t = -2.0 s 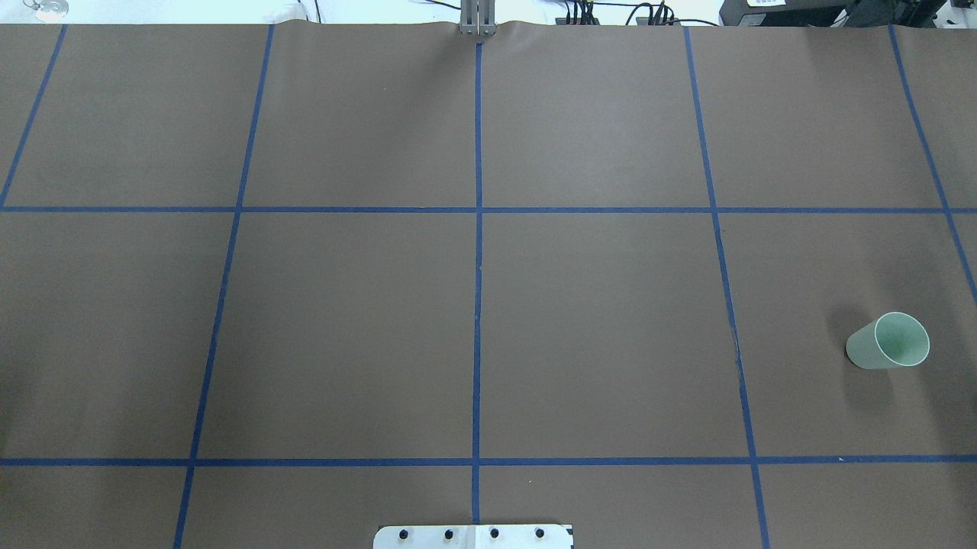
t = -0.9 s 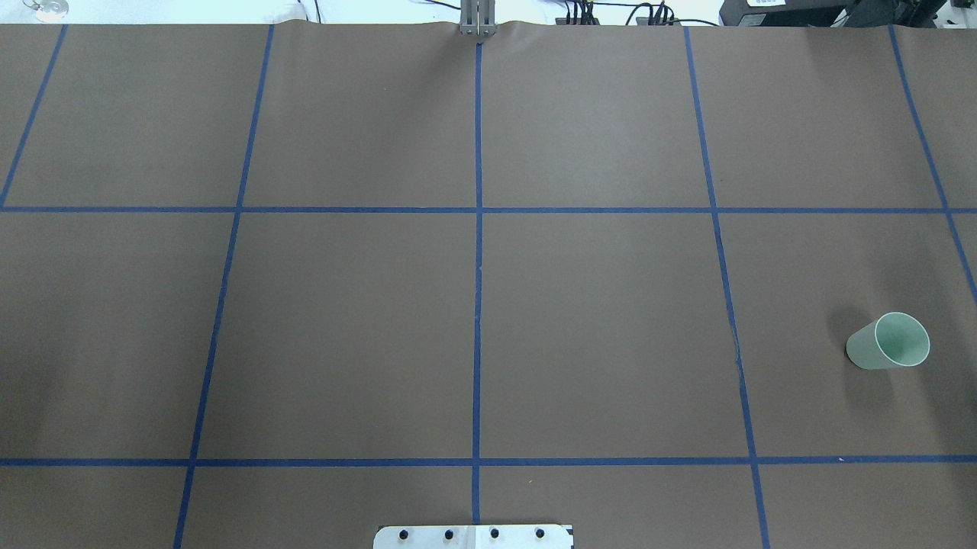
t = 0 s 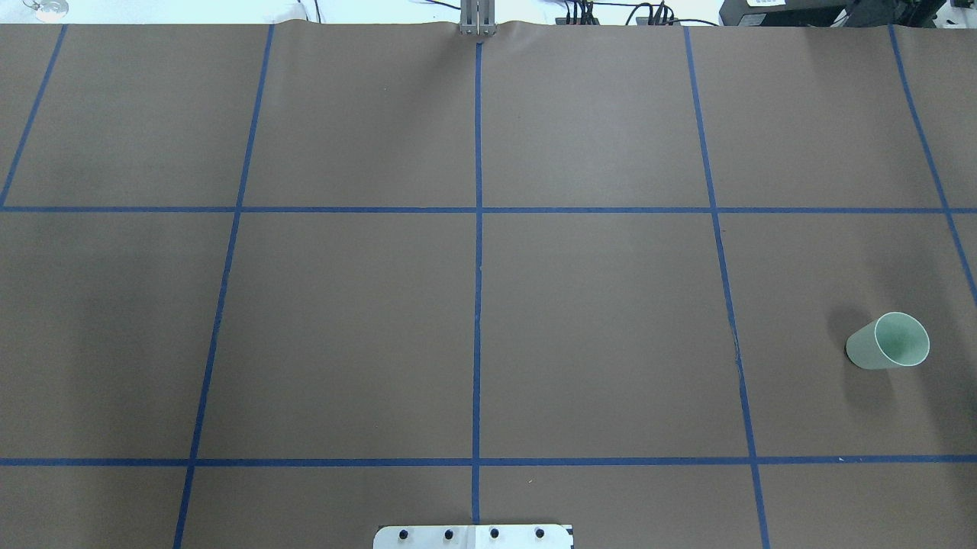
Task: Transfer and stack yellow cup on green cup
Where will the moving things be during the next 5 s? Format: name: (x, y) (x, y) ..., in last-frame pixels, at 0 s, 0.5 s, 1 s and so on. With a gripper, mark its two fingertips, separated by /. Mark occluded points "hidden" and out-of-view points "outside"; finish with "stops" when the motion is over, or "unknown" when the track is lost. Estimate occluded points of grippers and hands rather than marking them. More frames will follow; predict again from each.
yellow cup: hidden hidden hidden hidden hidden hidden hidden (198, 99) (355, 220) (422, 261) (429, 267)
robot's left gripper: outside outside outside outside outside outside outside/(132, 32) (292, 148)/(309, 199) (388, 228)/(396, 279) (436, 249)/(441, 299) (442, 253)/(448, 301)
robot's right gripper: outside outside outside outside outside outside outside outside (907, 130)/(958, 124) (752, 116)/(807, 124) (625, 142)/(681, 157)

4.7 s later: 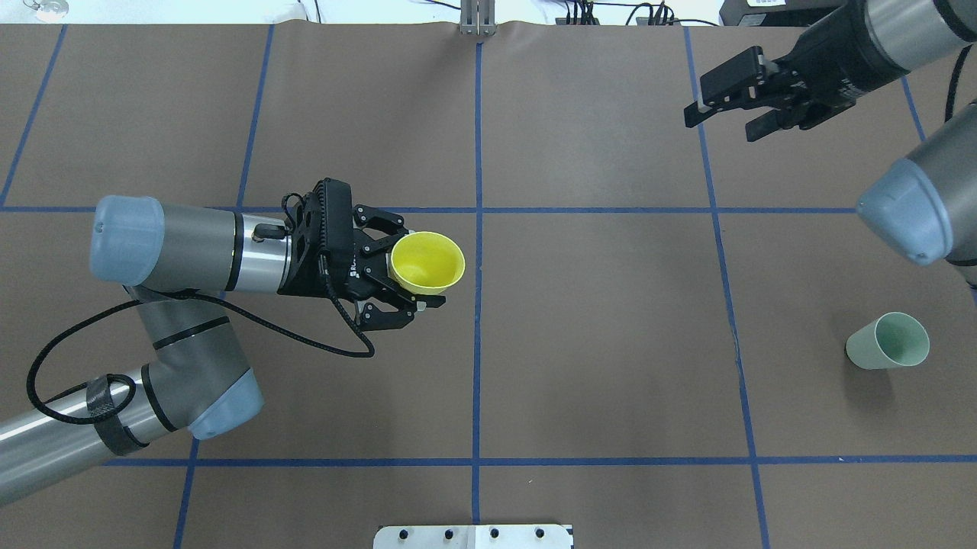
yellow cup: (426, 264) (433, 269) (435, 272) (436, 274) (437, 274) (437, 274) (437, 274) (437, 274) (438, 275) (450, 269) (469, 252)
robot's right gripper: (686, 122)/(743, 135) (574, 166)/(632, 181) (496, 210)/(560, 226) (455, 252)/(521, 263) (447, 269)/(512, 278) (442, 279)/(499, 283) (441, 283)/(475, 285) (456, 285)/(462, 285) (462, 281)/(467, 281) (470, 276)/(473, 277) (505, 244)/(508, 244)

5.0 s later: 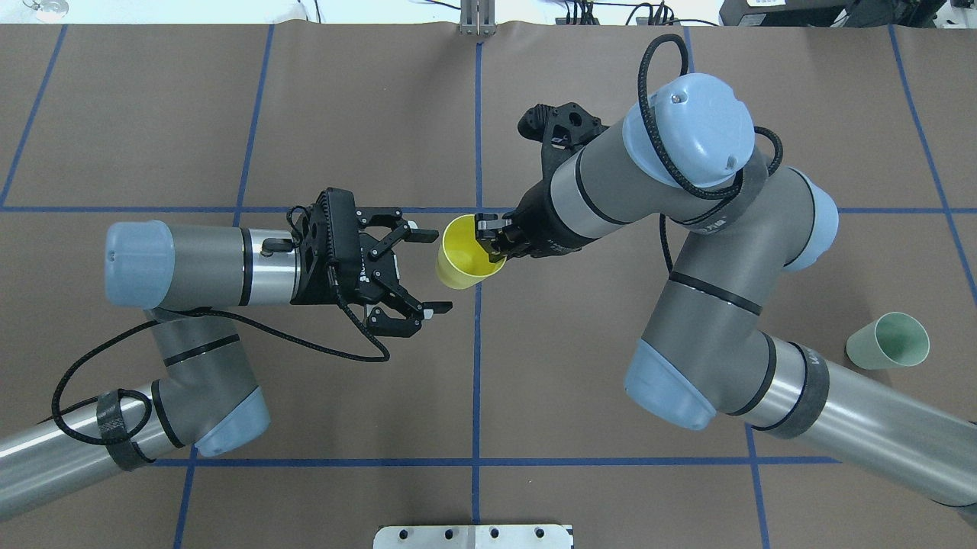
yellow cup: (470, 252) (558, 182) (660, 136) (755, 109) (822, 118) (889, 126) (925, 158) (935, 209) (946, 261) (943, 294) (933, 318)
robot's left gripper: (437, 235)/(450, 300) (425, 218)/(444, 279) (378, 191)/(408, 244) (310, 156)/(346, 202) (216, 130)/(259, 170) (113, 98)/(157, 144) outside/(6, 116) outside outside outside outside
robot's right gripper: (508, 241)/(510, 242) (577, 186)/(580, 187) (682, 137)/(685, 137) (781, 107)/(783, 107) (859, 108)/(862, 108) (927, 122)/(930, 121) (959, 150)/(961, 150) outside outside (962, 304)/(964, 303) (956, 318)/(958, 317)

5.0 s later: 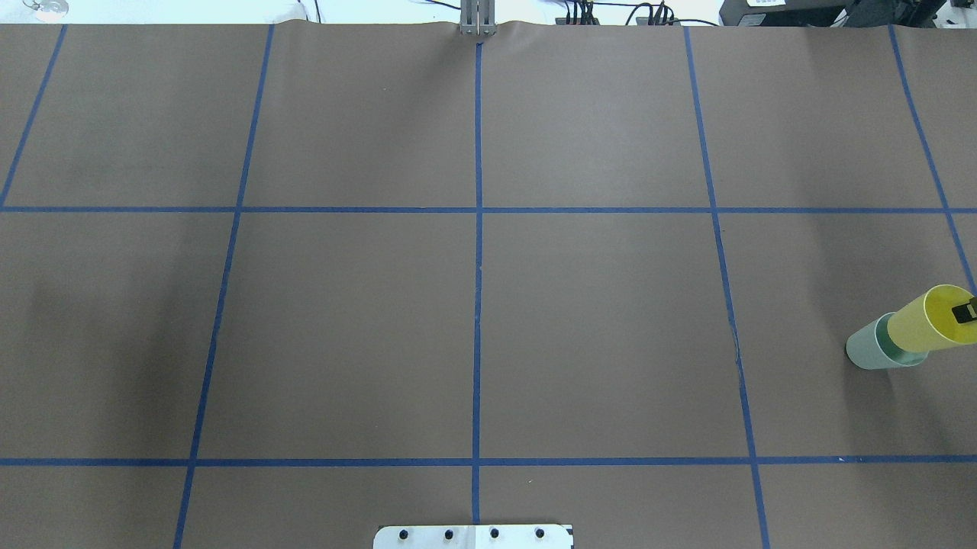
yellow cup: (933, 319) (930, 323) (911, 334) (902, 339) stops
robot's right gripper: (956, 318)/(958, 318) (953, 322)/(955, 321) (940, 321)/(959, 316) (925, 299)/(975, 286) outside outside outside outside outside stops

